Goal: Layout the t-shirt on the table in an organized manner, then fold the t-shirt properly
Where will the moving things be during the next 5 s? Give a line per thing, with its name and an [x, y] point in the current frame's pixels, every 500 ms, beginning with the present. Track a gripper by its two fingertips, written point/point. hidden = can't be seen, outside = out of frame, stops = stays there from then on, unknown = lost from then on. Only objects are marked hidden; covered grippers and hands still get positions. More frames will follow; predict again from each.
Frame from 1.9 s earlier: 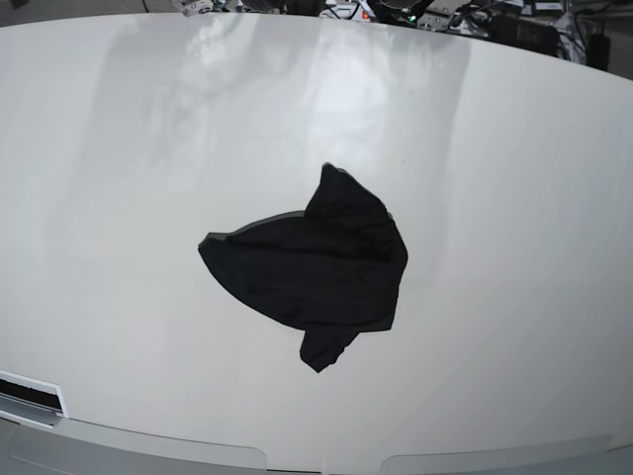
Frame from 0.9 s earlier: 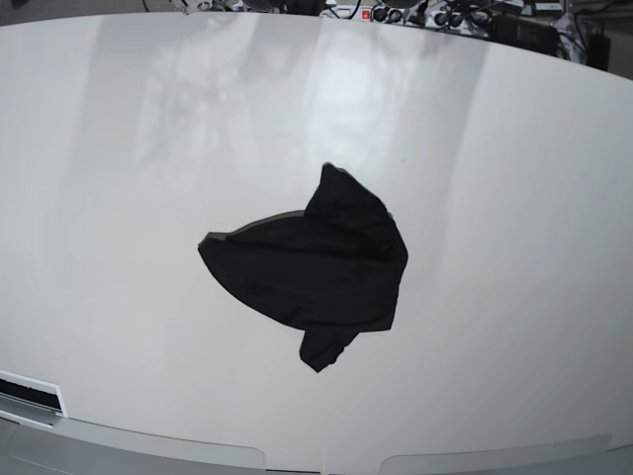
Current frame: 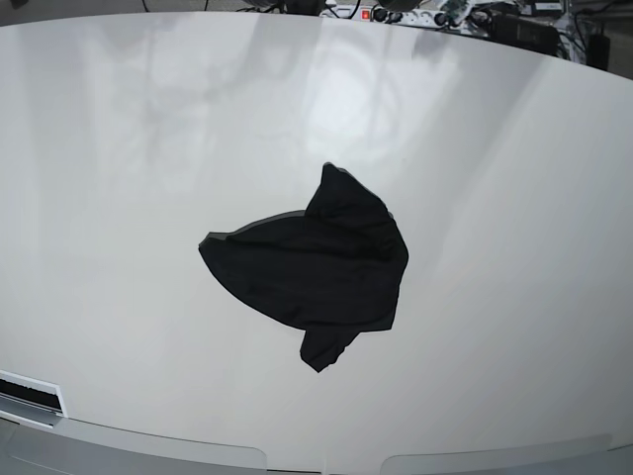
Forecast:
black t-shirt: [318, 267] [318, 267] [318, 267] [318, 267] [318, 267] [305, 285] [292, 306] [287, 302] [283, 304] [297, 304] [315, 304]
robot's left gripper: outside [481, 85]/[481, 85] [476, 192]/[476, 192] [466, 218]/[466, 218] [469, 229]/[469, 229] [469, 229]/[469, 229] [467, 226]/[467, 226] [374, 233]/[342, 215] [354, 250]/[351, 249] [431, 342]/[428, 340] [511, 421]/[508, 419]
robot's right gripper: outside [115, 14]/[113, 15] [179, 182]/[177, 184] [249, 238]/[228, 257] [282, 255]/[263, 270] [285, 365]/[282, 368] [266, 411]/[263, 414] [251, 390]/[247, 392] [246, 379]/[243, 382] [178, 398]/[175, 399] [217, 373]/[214, 375]

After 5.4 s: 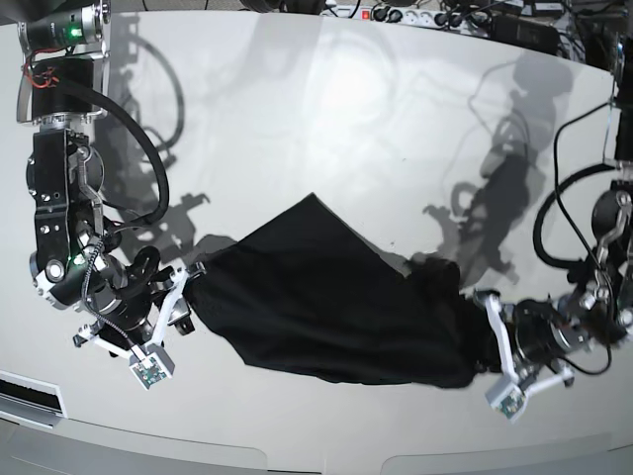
black t-shirt: [330, 305] [335, 284] [338, 273] [319, 246] [302, 218] [302, 215] [302, 215] [302, 215] [287, 212] [248, 212] [225, 210]
robot's left gripper: [488, 373]/[486, 371] [444, 268]/[442, 266] [472, 262]/[470, 260] [356, 130]/[355, 128] [258, 202]/[244, 167] [403, 326]/[403, 326] [499, 324]/[499, 324] [497, 308]/[497, 307] [496, 308]/[496, 308] [496, 302]/[496, 302] [433, 253]/[432, 253]
robot's right gripper: [193, 332]/[166, 346] [262, 272]/[242, 293] [276, 202]/[260, 218] [229, 262]/[214, 274] [184, 308]/[169, 317] [294, 230]/[287, 239] [390, 149]/[381, 178] [372, 134]/[355, 172] [338, 152]/[336, 156] [198, 191]/[196, 194] [139, 158]/[135, 161]

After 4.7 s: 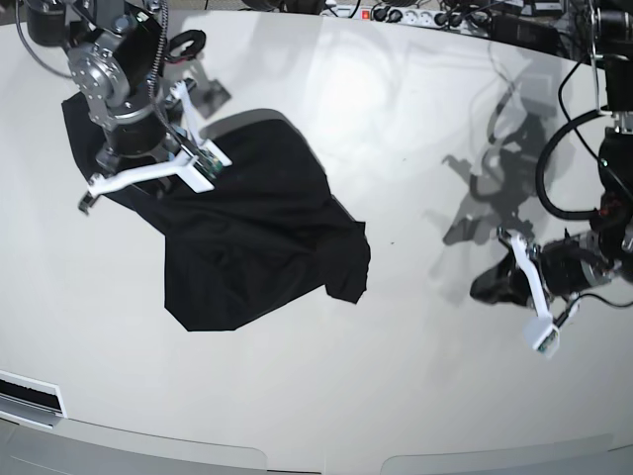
black t-shirt: [229, 214] [222, 208] [216, 204] [219, 214] [249, 255] [274, 223] [255, 220] [256, 213] [257, 207] [254, 206] [251, 206]
robot's left gripper: [489, 293]/[489, 293] [423, 264]/[396, 232] [383, 274]/[359, 243] [365, 258]/[364, 256] [411, 374]/[410, 371] [412, 272]/[412, 269] [346, 239]/[345, 234] [280, 257]/[268, 219] [397, 343]/[369, 318] [470, 345]/[443, 324] [471, 346]/[443, 324]
robot's right gripper: [164, 193]/[161, 197] [136, 146]/[133, 149] [137, 140]/[134, 143] [133, 144]/[129, 148] [90, 224]/[86, 226] [117, 198]/[114, 202] [83, 229]/[80, 231] [83, 227]/[55, 243] [81, 239]/[51, 254] [294, 124]/[275, 160] [340, 115]/[322, 143]

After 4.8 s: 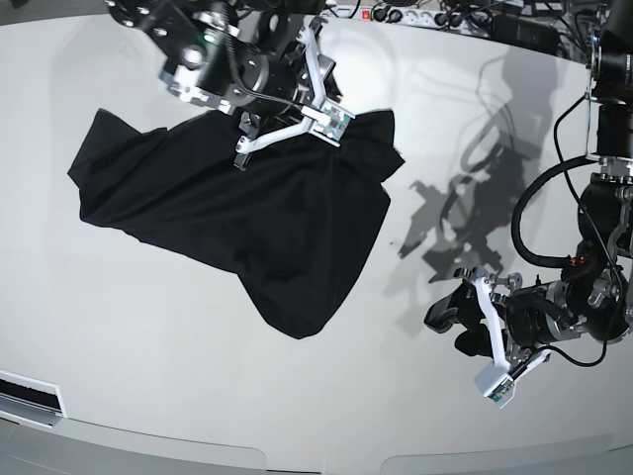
black t-shirt: [251, 206] [250, 207] [248, 214] [241, 230] [237, 235] [237, 234] [237, 234] [250, 237] [269, 232] [286, 219] [312, 401]
robot's left gripper: [471, 345]/[444, 323] [471, 346]/[443, 324] [464, 314]/[437, 292] [425, 246]/[405, 222] [442, 192]/[422, 175] [429, 170]/[404, 167] [391, 161]/[361, 154] [408, 190]/[407, 190] [536, 324]/[534, 323] [493, 252]/[492, 250] outside
robot's right gripper: [342, 105]/[323, 136] [316, 149]/[313, 153] [271, 206]/[268, 209] [149, 271]/[146, 273] [142, 277]/[138, 279] [154, 271]/[150, 274] [159, 267]/[155, 270] [148, 267]/[145, 270] [163, 224]/[160, 228] [187, 165]/[185, 169] [41, 427]/[37, 430]

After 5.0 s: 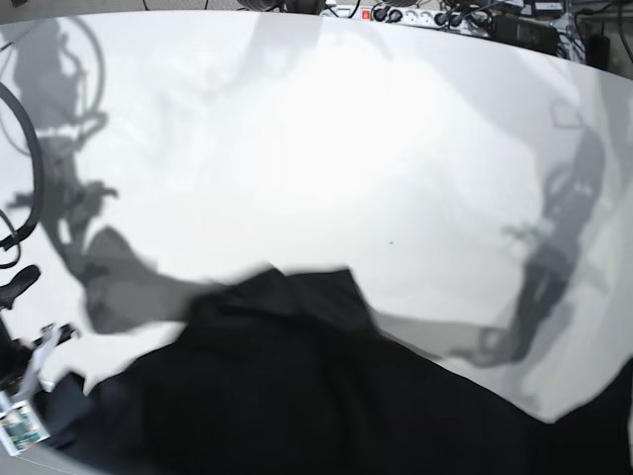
black t-shirt: [312, 401] [337, 309] [349, 252] [350, 251] [350, 249] [350, 249] [352, 248] [347, 262] [335, 342] [316, 427] [319, 279]
robot's left gripper: outside [557, 248]/[555, 247] [536, 193]/[535, 192] [566, 174]/[564, 173] [558, 181]/[556, 180] [557, 181]/[556, 180] [554, 193]/[553, 192] [531, 170]/[530, 169] [579, 455]/[578, 454] [596, 389]/[595, 388] [555, 248]/[554, 248]
robot's right gripper: [41, 427]/[37, 430] [155, 199]/[152, 203] [175, 144]/[173, 148] [167, 129]/[141, 167] [179, 164]/[150, 191] [171, 177]/[143, 190] [199, 174]/[197, 175] [163, 149]/[161, 152] [27, 441]/[23, 442] [19, 376]/[16, 378] [104, 220]/[102, 222]

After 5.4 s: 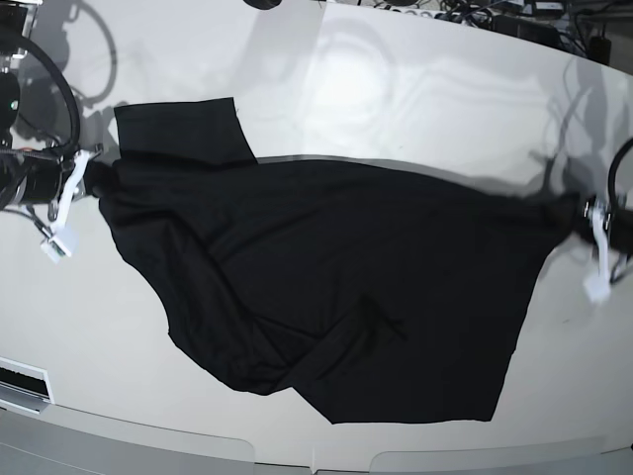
black t-shirt: [331, 269] [329, 259] [326, 249] [327, 259] [328, 272] [326, 272] [326, 272] [326, 271] [322, 266] [318, 261] [313, 251]
robot's left gripper: [559, 210]/[559, 210] [557, 164]/[556, 164] [555, 154]/[554, 153] [545, 224]/[544, 224] [541, 219]/[540, 218] [541, 220]/[539, 219] [541, 220]/[539, 219] [541, 220]/[540, 219] [541, 218]/[540, 218] [536, 234]/[535, 233] [518, 156]/[517, 155]
robot's right gripper: [116, 185]/[114, 187] [119, 155]/[117, 157] [112, 135]/[111, 136] [109, 210]/[83, 226] [158, 190]/[137, 214] [180, 143]/[160, 166] [186, 126]/[172, 157] [187, 121]/[172, 150] [172, 123]/[170, 126] [139, 126]/[138, 129] [145, 37]/[144, 40]

